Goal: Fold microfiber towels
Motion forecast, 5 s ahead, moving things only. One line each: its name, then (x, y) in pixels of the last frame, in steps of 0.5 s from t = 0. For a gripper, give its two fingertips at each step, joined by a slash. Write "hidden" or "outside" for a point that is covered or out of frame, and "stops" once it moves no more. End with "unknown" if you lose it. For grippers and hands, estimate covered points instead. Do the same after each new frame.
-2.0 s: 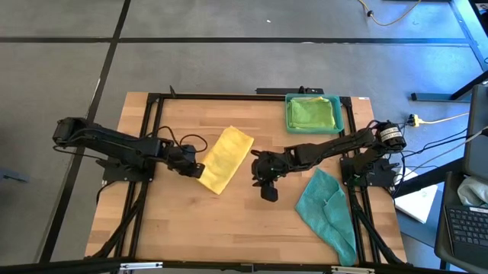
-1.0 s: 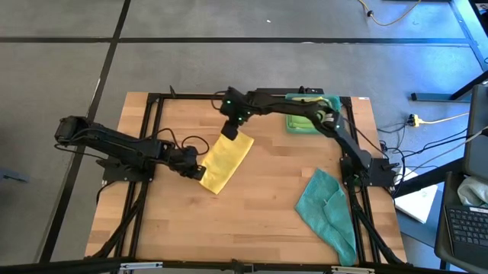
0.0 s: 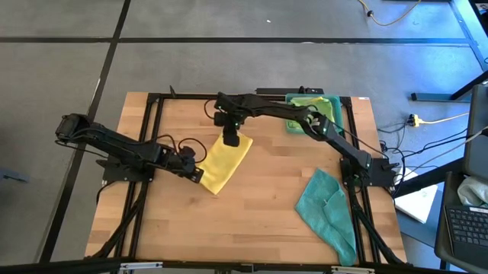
yellow towel: (224, 159) (222, 159) (219, 159) (218, 159) (217, 158) (216, 159) (217, 163) (223, 177) (227, 181) (230, 172) (230, 159)
robot's left gripper: (198, 174)/(198, 174) (189, 170)/(189, 170) (188, 170)/(191, 172) (182, 168)/(186, 171) (181, 167)/(184, 170) (178, 167)/(181, 170) (177, 170)/(181, 172) (183, 173)/(186, 175) (186, 170)/(189, 172) stops
robot's right gripper: (224, 137)/(224, 132) (222, 135)/(222, 130) (223, 162)/(222, 158) (205, 194)/(202, 189) (206, 195)/(204, 189) (207, 196)/(203, 186) (209, 191)/(208, 190) (213, 194)/(213, 194) (230, 188)/(230, 188) (232, 169)/(232, 169) (230, 151)/(230, 151)

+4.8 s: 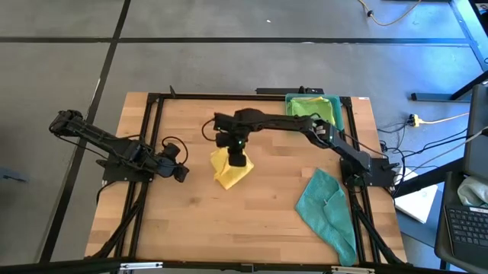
yellow towel: (232, 165) (228, 150) (224, 141) (218, 135) (217, 134) (217, 134) (217, 134) (217, 135) (217, 141) (223, 165) (230, 178)
robot's left gripper: (186, 169)/(189, 171) (187, 169)/(190, 171) (188, 168)/(191, 170) (191, 168)/(193, 170) (191, 168)/(194, 170) (192, 167)/(195, 169) (195, 164)/(197, 168) (199, 166)/(201, 169) (205, 170)/(207, 172) (205, 169)/(207, 173) (206, 173)/(207, 177)
robot's right gripper: (230, 158)/(230, 158) (225, 139)/(225, 139) (221, 129)/(221, 129) (215, 123)/(215, 123) (211, 120)/(214, 115) (230, 145)/(230, 137) (226, 146)/(223, 136) (228, 148)/(226, 141) (227, 148)/(227, 148) (231, 179)/(231, 179) (232, 188)/(232, 188)

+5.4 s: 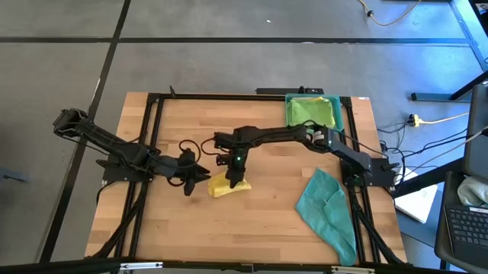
yellow towel: (230, 183) (228, 184) (227, 185) (226, 186) (226, 186) (228, 187) (237, 156) (251, 115) (269, 103) (286, 107) (295, 111)
robot's left gripper: (210, 173)/(211, 177) (211, 187)/(211, 193) (216, 188)/(216, 194) (218, 191)/(217, 197) (218, 190)/(218, 197) (221, 192)/(220, 198) (213, 177)/(213, 182) (204, 168)/(205, 173) (203, 166)/(204, 171) (203, 164)/(205, 169) (203, 169)/(204, 173)
robot's right gripper: (232, 188)/(232, 188) (230, 190)/(230, 189) (229, 191)/(229, 191) (228, 193)/(228, 193) (226, 193)/(226, 193) (229, 193)/(229, 193) (237, 157)/(237, 157) (250, 109)/(250, 109) (270, 97)/(270, 97) (287, 100)/(287, 100) (306, 99)/(307, 99)

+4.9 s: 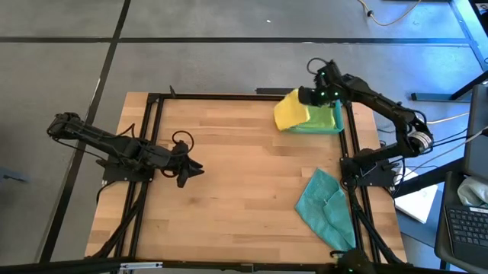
yellow towel: (293, 110) (304, 111) (307, 113) stops
teal towel: (329, 213) (329, 213) (329, 213) (329, 213) (329, 213) (329, 213) (329, 213) (329, 213) (327, 214) (305, 211) (289, 208)
robot's left gripper: (203, 168)/(204, 172) (203, 169)/(204, 173) (203, 169)/(204, 173) (203, 169)/(204, 173) (203, 168)/(205, 172) (209, 158)/(210, 162) (226, 158)/(226, 162) (254, 168)/(255, 174) (257, 180)/(258, 186) (255, 186)/(255, 193) (234, 169)/(234, 176)
robot's right gripper: (303, 103)/(303, 103) (320, 107)/(320, 107) (322, 111)/(323, 111) (320, 103)/(327, 103) (315, 132)/(320, 129) (312, 170)/(315, 165) (319, 198)/(324, 194) (325, 217)/(329, 212) (312, 223)/(316, 218) (282, 214)/(286, 210) (234, 199)/(236, 194)

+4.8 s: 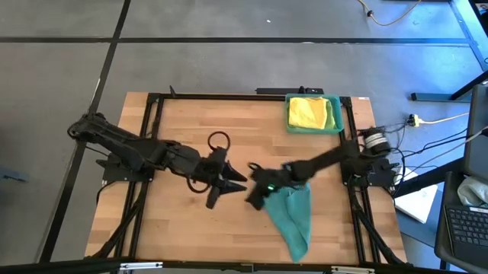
teal towel: (289, 209) (290, 208) (290, 208) (289, 208) (284, 210) (277, 212) (271, 213) stops
robot's left gripper: (248, 181)/(247, 189) (228, 159)/(228, 167) (236, 151)/(239, 157) (260, 176)/(263, 180) (260, 185)/(262, 189) (252, 190)/(255, 195) (250, 189)/(253, 194) (266, 197)/(269, 200) (266, 193)/(267, 197) (264, 194)/(266, 198) (267, 198)/(270, 202)
robot's right gripper: (247, 201)/(250, 197) (258, 193)/(260, 188) (305, 199)/(306, 194) (301, 199)/(300, 194) (293, 208)/(292, 204) (256, 208)/(256, 203) (296, 197)/(294, 192) (316, 194)/(316, 190) (319, 189)/(318, 185) (314, 180)/(314, 176) (314, 182)/(314, 178)

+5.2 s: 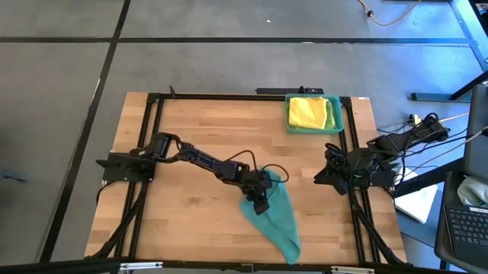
teal towel: (271, 213) (273, 213) (274, 213) (273, 213) (265, 213) (253, 207) (239, 192) (232, 191) (229, 194) (225, 191) (221, 183)
robot's left gripper: (265, 203)/(267, 208) (274, 202)/(276, 206) (273, 206)/(275, 209) (277, 207)/(277, 207) (268, 208)/(268, 208) (249, 193)/(249, 193) (235, 181)/(235, 181) (226, 182)/(226, 182) (224, 184)/(224, 184) (217, 172)/(217, 172) (216, 169)/(216, 169)
robot's right gripper: (314, 183)/(314, 179) (315, 183)/(315, 179) (314, 183)/(314, 178) (313, 180)/(313, 175) (300, 184)/(299, 178) (274, 176)/(273, 170) (251, 164)/(249, 157) (230, 179)/(226, 172) (227, 184)/(223, 177) (227, 181)/(224, 175) (224, 181)/(222, 175)

